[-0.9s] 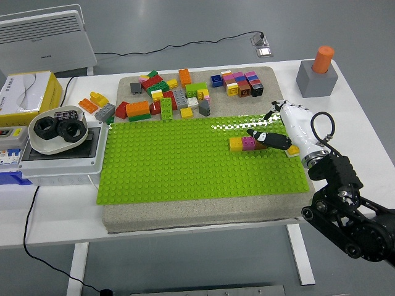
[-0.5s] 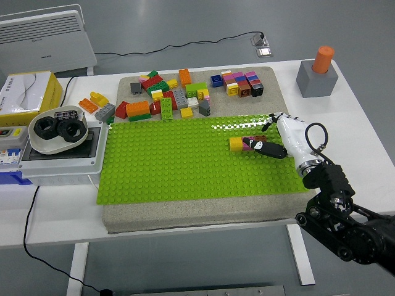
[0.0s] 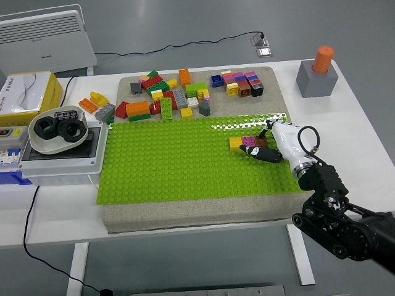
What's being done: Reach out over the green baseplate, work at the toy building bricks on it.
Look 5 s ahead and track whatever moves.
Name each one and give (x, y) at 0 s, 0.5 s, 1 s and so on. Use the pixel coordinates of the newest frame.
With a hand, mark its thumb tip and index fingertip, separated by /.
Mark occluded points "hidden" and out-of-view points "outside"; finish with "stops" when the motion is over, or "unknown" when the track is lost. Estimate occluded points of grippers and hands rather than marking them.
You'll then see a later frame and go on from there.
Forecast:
white and black five-fingered robot hand: (241, 147)/(260, 137) (240, 151)/(259, 141) (240, 151)/(259, 141) (240, 152)/(259, 141) (239, 149)/(257, 135) (238, 143)/(256, 128) (263, 131)/(278, 118) (251, 136)/(261, 118) (253, 137)/(262, 118) (258, 133)/(268, 114) (271, 127)/(283, 109)

